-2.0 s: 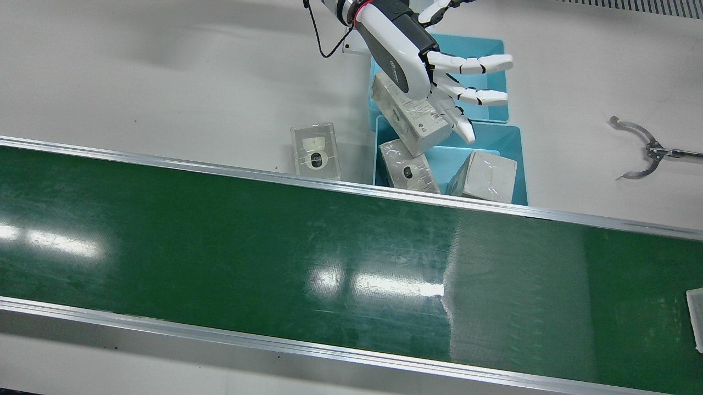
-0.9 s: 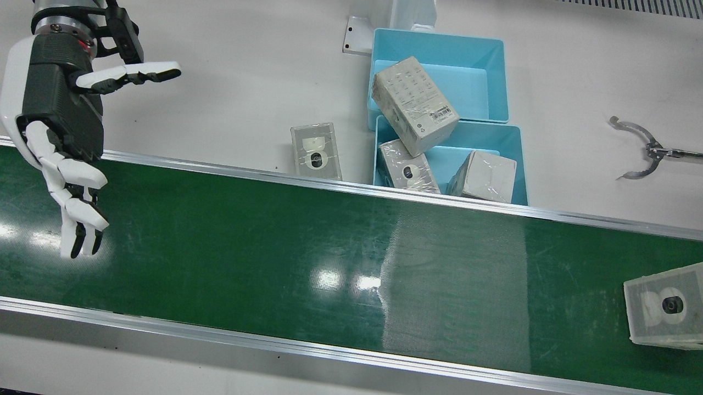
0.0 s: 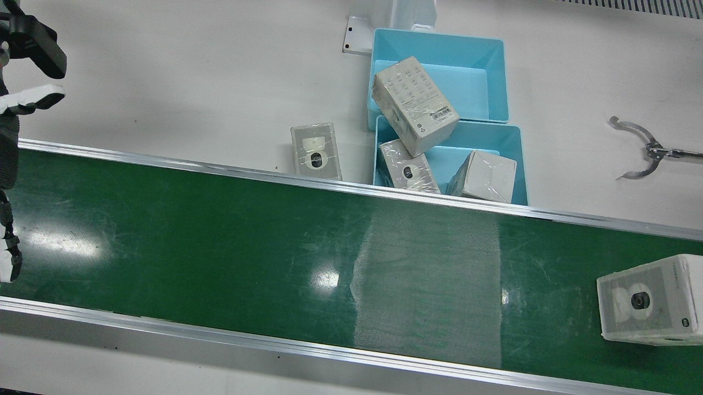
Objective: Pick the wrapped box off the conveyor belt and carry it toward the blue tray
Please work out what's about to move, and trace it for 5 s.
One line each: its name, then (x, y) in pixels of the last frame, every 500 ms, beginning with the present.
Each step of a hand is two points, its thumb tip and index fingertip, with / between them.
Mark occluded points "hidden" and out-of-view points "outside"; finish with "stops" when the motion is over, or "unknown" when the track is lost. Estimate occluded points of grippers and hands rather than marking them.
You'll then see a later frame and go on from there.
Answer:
plastic-wrapped white box with camera picture: (656, 300) (637, 295) (613, 290) (582, 286) (551, 281) (521, 277) (494, 274) (468, 270) (442, 266) (412, 262) (382, 257)
five-fingered robot hand: (64, 94)/(11, 274) (83, 94)/(29, 285) (97, 100)/(42, 292) (103, 115)/(49, 294) (109, 131)/(55, 297) (116, 140)/(62, 298) (122, 140)/(67, 297) (143, 149)/(86, 304) (171, 156)/(110, 310) (190, 154)/(128, 305) (210, 153)/(147, 299)

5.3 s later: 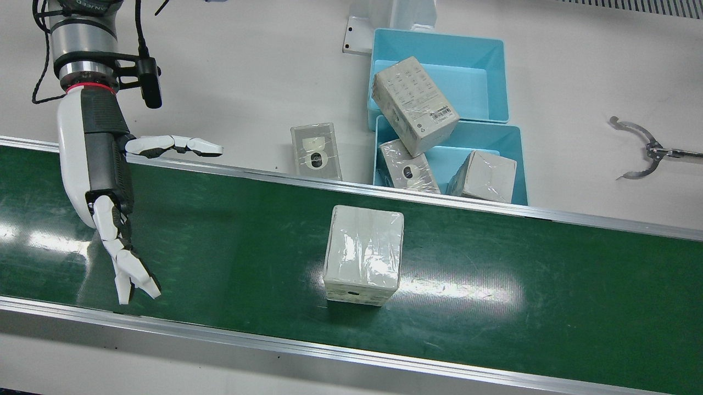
plastic-wrapped white box with camera picture: (364, 255) (323, 249) (304, 247) (289, 245) (243, 239) (242, 215) (253, 185) (283, 149) (343, 102) (402, 56) (446, 25)
five-fingered robot hand: (222, 151)/(158, 295) (225, 160)/(164, 296) (229, 161)/(169, 299) (233, 161)/(175, 303) (242, 172)/(187, 305) (252, 157)/(210, 274) (261, 136)/(235, 236) (285, 106)/(276, 191) (331, 66)/(341, 137) (377, 25)/(406, 83) (414, 0)/(455, 43)

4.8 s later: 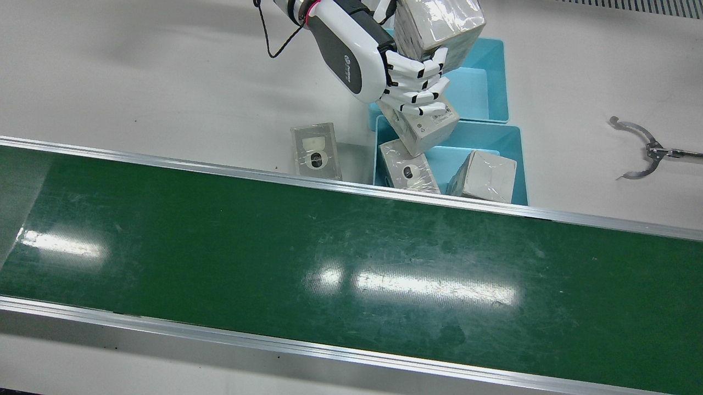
plastic-wrapped white box with camera picture: (438, 27) (458, 22) (478, 16) (485, 24) (471, 50) (458, 76) (458, 70) hidden hidden hidden hidden
plastic-wrapped white box with barcode: hidden hidden hidden hidden hidden (699, 328) (684, 326) (671, 319) (659, 313) (646, 309) (632, 307)
metal reacher grabber tool: (655, 150) (654, 149) (653, 149) (651, 140) (647, 120) (644, 100) (566, 99) hidden hidden (617, 157) (601, 163)
five-fingered robot hand: (404, 0)/(445, 50) (428, 0)/(471, 32) (452, 0)/(497, 14) (461, 0)/(508, 9) (448, 0)/(496, 25) (434, 0)/(483, 41) (277, 92)/(219, 240) (214, 103)/(125, 264) (168, 119)/(56, 281) (191, 160)/(81, 268) (181, 159)/(70, 264)

